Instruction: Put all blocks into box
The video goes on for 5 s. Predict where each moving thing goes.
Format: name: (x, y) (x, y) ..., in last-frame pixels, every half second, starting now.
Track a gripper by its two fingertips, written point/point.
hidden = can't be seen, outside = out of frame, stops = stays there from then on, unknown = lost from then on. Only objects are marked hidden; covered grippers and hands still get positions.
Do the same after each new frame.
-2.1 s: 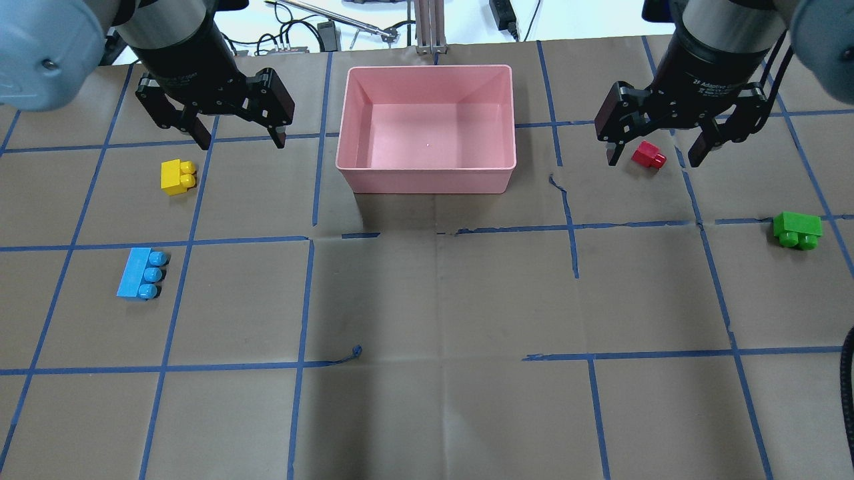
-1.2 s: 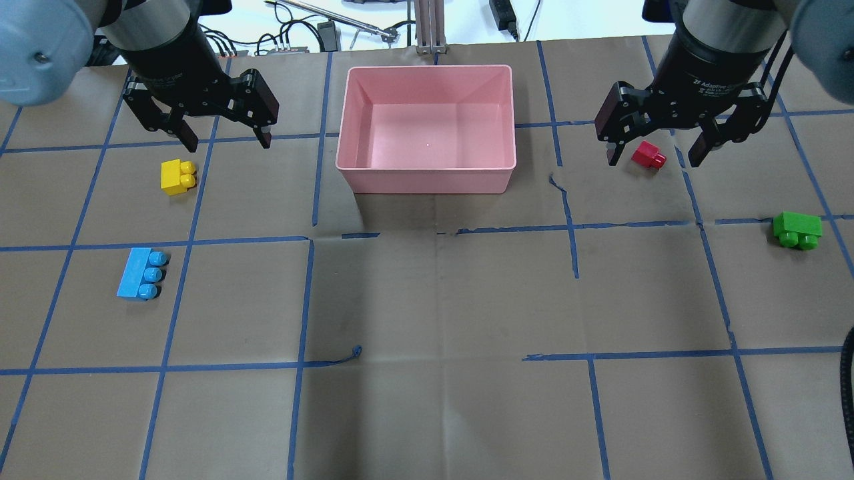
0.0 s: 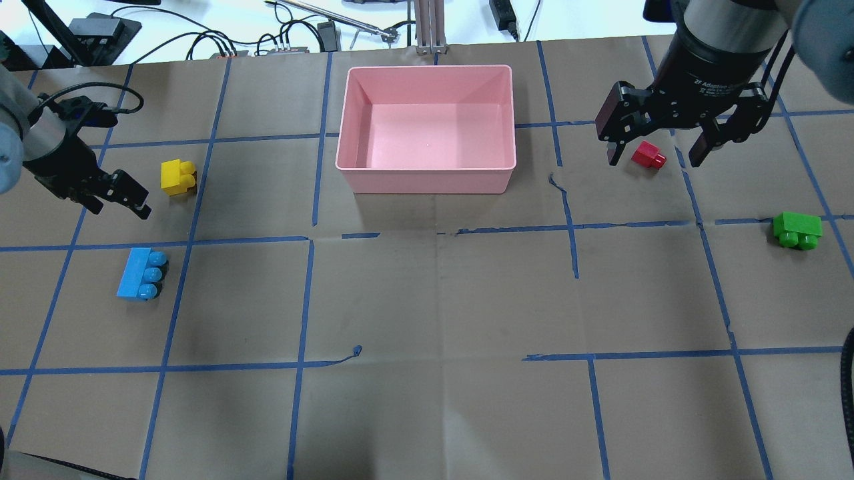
blue block: (141, 273) (141, 273) (141, 273) (139, 263) (135, 246) (143, 227) (151, 217) (154, 213) (156, 210) (186, 177) (273, 132)
robot's left gripper: (104, 211)/(149, 215) (123, 244)/(162, 252) (128, 266)/(166, 275) (136, 270)/(163, 276) (136, 243)/(163, 249) (147, 220)/(176, 226) (154, 211)/(184, 217) (154, 209)/(184, 215) (155, 208)/(185, 213) (175, 180)/(207, 183) (259, 128)/(292, 129)
robot's right gripper: (613, 160)/(687, 162) (613, 160)/(687, 162) (612, 160)/(686, 162) (611, 158)/(684, 158) (672, 145)/(740, 141) (819, 154)/outside (844, 180)/outside (814, 201)/outside (784, 227)/(836, 241) (777, 230)/(828, 241) (777, 229)/(824, 238)

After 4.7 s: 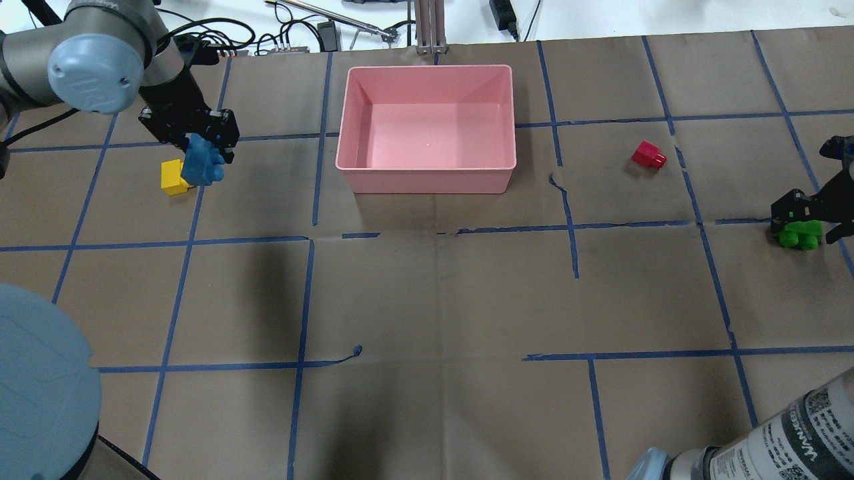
blue block: (203, 159) (314, 116) (359, 128) (402, 142) stops
green block: (797, 231) (807, 231) (793, 180) (778, 128) (657, 106) (520, 89) (474, 107) (452, 133) stops
yellow block: (177, 176) (177, 176) (177, 176) (177, 176) (177, 176) (177, 176) (177, 176) (177, 176) (176, 174) (178, 161) (234, 133)
robot's left gripper: (197, 159)/(230, 161) (303, 116)/(335, 117) (379, 113)/(412, 116) (346, 101)/(391, 103) (243, 119)/(290, 119) (173, 157)/(217, 158) (157, 170)/(200, 169) (164, 177)/(204, 176) (165, 181)/(197, 181) (169, 168)/(197, 169) (228, 130)/(256, 136)
robot's right gripper: (775, 229)/(826, 240) (782, 228)/(820, 235) (798, 191)/(839, 196) (757, 132)/(800, 131) (616, 105)/(656, 100) (492, 91)/(528, 87) (442, 97)/(480, 95) (442, 97)/(488, 94) (512, 74)/(563, 72) (622, 61)/(676, 51) (681, 78)/(723, 58)

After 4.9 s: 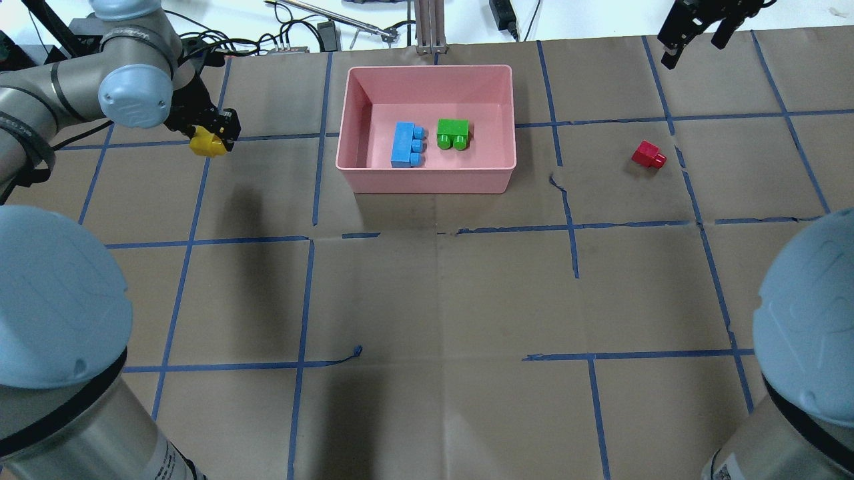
yellow block: (208, 140) (300, 116) (376, 108) (405, 135) stops
red block: (649, 156) (649, 156) (649, 156) (649, 156) (649, 154) (653, 140) (659, 96) (581, 87) (483, 110) (487, 152) (496, 152)
robot's left gripper: (204, 143)/(233, 147) (292, 100)/(321, 109) (373, 111)/(402, 119) (372, 117)/(415, 129) (321, 115)/(370, 126) (267, 126)/(324, 135) (242, 116)/(303, 124) (236, 116)/(298, 125) (235, 123)/(298, 131) (238, 131)/(301, 138) (238, 131)/(301, 138)
robot's right gripper: (669, 68)/(715, 50) (675, 115)/(711, 94) (650, 151)/(682, 130) (641, 167)/(671, 147) (645, 167)/(662, 156) (653, 151)/(665, 144) (654, 107)/(670, 102) (561, 85)/(580, 83) (474, 119)/(493, 119) (453, 127)/(491, 128) (460, 118)/(509, 119)

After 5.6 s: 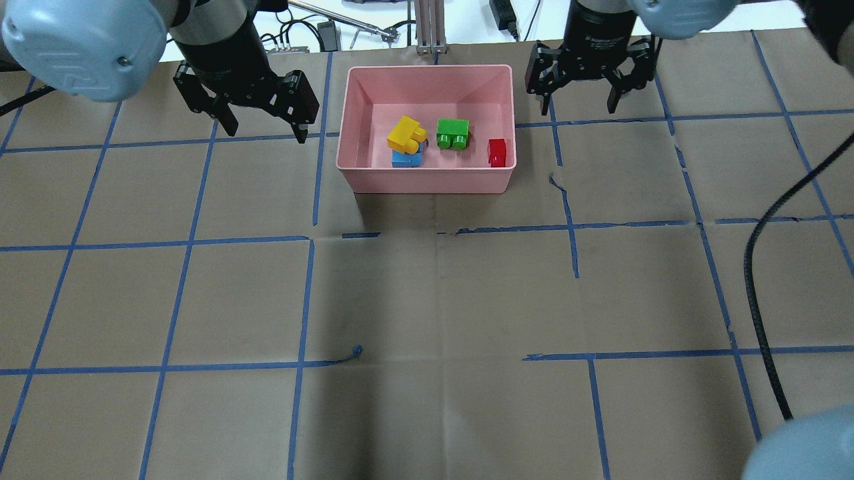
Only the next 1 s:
robot's right gripper: (544, 115)/(604, 113) (599, 145)/(670, 146) (603, 148)/(676, 149)

